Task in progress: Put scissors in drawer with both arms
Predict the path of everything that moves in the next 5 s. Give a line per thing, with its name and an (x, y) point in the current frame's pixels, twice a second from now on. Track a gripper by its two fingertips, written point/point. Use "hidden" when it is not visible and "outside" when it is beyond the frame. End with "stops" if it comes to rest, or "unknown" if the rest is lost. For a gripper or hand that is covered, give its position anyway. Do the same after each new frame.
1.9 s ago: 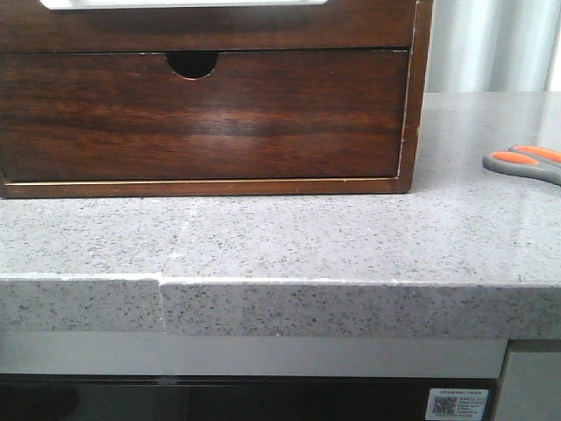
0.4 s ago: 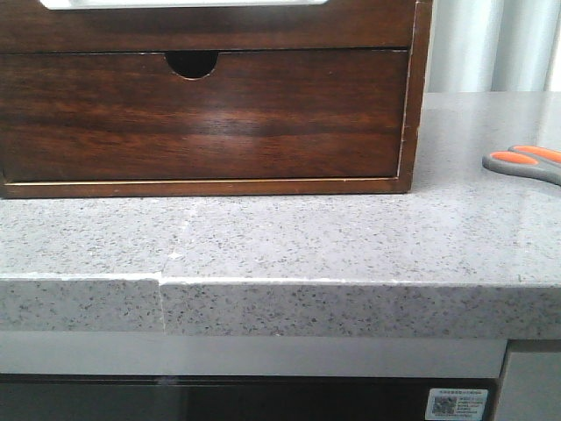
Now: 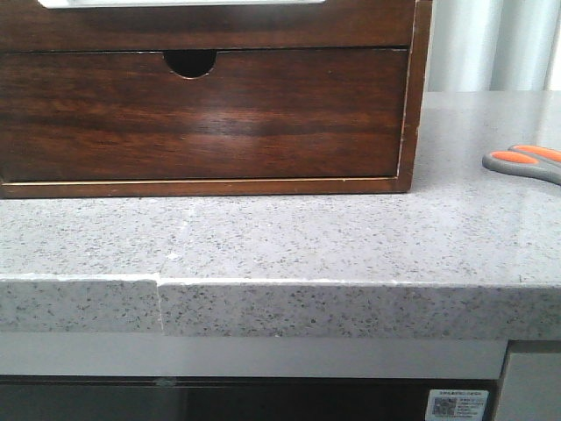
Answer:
wooden drawer with white handle: (203, 19) (203, 19) (203, 19) (203, 19) (203, 19) (203, 19) (203, 19) (205, 20) (217, 29) (230, 37) (230, 37)
left gripper: outside outside outside (53, 12)/(46, 0) (83, 15)/(74, 1) (96, 23)/(86, 6) (109, 32)/(98, 11) (114, 3)/(109, 0) outside outside outside

